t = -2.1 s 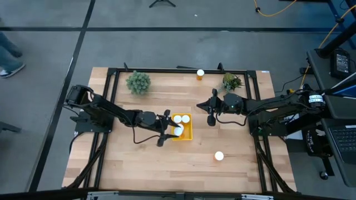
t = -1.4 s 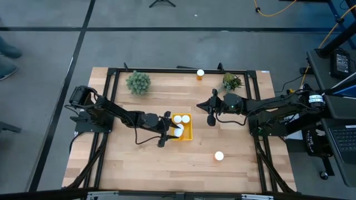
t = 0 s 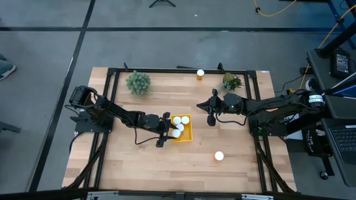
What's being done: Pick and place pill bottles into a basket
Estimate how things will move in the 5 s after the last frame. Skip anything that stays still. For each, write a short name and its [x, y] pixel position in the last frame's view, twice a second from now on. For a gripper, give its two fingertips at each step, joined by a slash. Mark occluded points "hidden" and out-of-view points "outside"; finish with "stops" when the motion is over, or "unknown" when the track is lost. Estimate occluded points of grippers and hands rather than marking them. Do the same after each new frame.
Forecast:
robot's left gripper: [178, 130]/[177, 138] [178, 130]/[176, 138] [178, 130]/[176, 138] [177, 129]/[176, 137] [177, 130]/[176, 138] [177, 130]/[176, 138] [177, 130]/[175, 139] [177, 130]/[175, 139] [175, 127]/[173, 136] [165, 122]/[165, 126] [157, 119]/[157, 119]

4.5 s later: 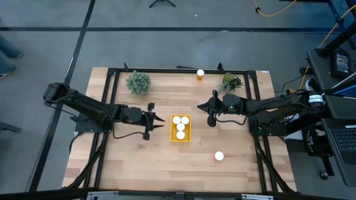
robot's left gripper: [165, 122]/[165, 126] [157, 119]/[157, 119] [156, 110]/[156, 110] [156, 101]/[156, 102] [156, 99]/[156, 99] stops
robot's right gripper: [197, 107]/[197, 107] [197, 108]/[197, 107] [199, 93]/[199, 93] [203, 86]/[204, 86] [204, 85]/[206, 81] [201, 84]/[205, 77] [198, 80]/[204, 74] [199, 80]/[204, 74] [195, 77]/[201, 72] stops

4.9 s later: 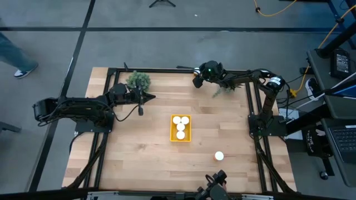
orange pill bottle with white cap: [197, 73] [196, 73] [196, 73] [196, 73] [196, 72] [196, 73] [196, 74] [194, 82] [194, 92] [193, 108] [192, 121]
robot's right gripper: [195, 75]/[201, 70] [193, 75]/[199, 70] [192, 74]/[198, 69] [193, 73]/[199, 68] [194, 73]/[200, 68] [194, 73]/[199, 69] [194, 76]/[198, 71] [191, 84]/[195, 78] [192, 94]/[195, 87] [191, 112]/[192, 104] [191, 125]/[191, 117]

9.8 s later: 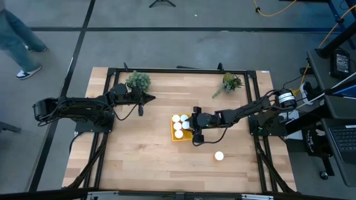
robot's left gripper: [156, 97]/[156, 98] [156, 97]/[156, 98] [156, 97]/[156, 98] [156, 98]/[156, 98] [156, 98]/[156, 98] [156, 100]/[156, 100] [156, 106]/[156, 107] stops
robot's right gripper: [185, 130]/[185, 121] [185, 130]/[185, 121] [185, 128]/[185, 119] [184, 129]/[184, 120] [190, 127]/[190, 118] [203, 137]/[204, 127] [216, 157]/[217, 149] [232, 163]/[233, 160] [235, 163]/[235, 163] [233, 164]/[235, 161] [231, 166]/[235, 156]

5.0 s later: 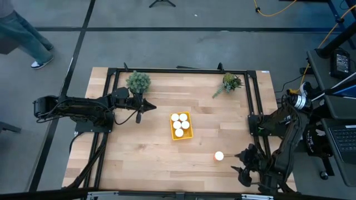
orange pill bottle with white cap: [219, 156] [219, 156] [219, 156] [219, 156] [219, 156] [219, 156] [219, 156] [219, 156] [218, 156] [215, 148] [208, 142]
robot's right gripper: [231, 166]/[235, 156] [228, 163]/[232, 153] [222, 161]/[227, 152] [217, 160]/[223, 151] [215, 160]/[220, 151] [215, 160]/[220, 151] [215, 159]/[220, 151] [215, 158]/[219, 152] [214, 159]/[218, 151] [211, 151]/[215, 143] [206, 145]/[209, 136]

